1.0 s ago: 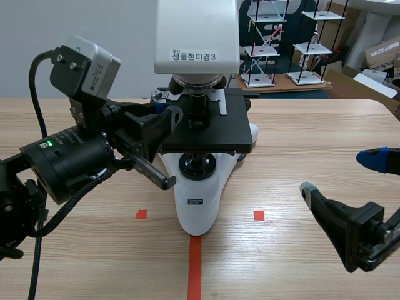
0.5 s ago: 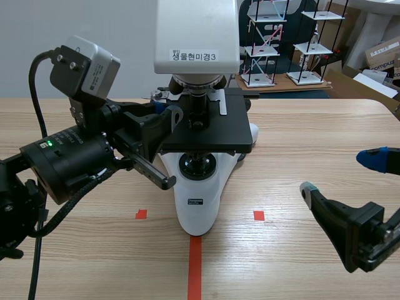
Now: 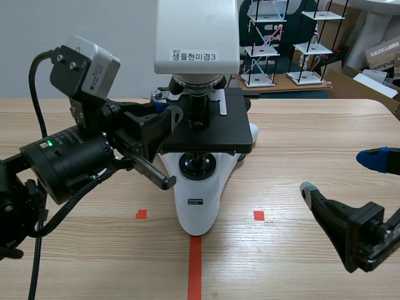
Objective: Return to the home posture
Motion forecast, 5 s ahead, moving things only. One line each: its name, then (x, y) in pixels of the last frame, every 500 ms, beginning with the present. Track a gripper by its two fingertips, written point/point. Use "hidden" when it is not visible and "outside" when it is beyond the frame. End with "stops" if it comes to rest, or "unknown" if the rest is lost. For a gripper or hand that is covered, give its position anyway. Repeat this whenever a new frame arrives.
left gripper: (178, 111)/(173, 107) (178, 111)/(173, 107) (178, 111)/(173, 107) (163, 116)/(159, 113) (117, 158)/(97, 140) (77, 211)/(31, 171) (69, 215)/(17, 174) (62, 220)/(3, 176) (62, 218)/(0, 174) (64, 215)/(0, 171) (64, 215)/(0, 171)

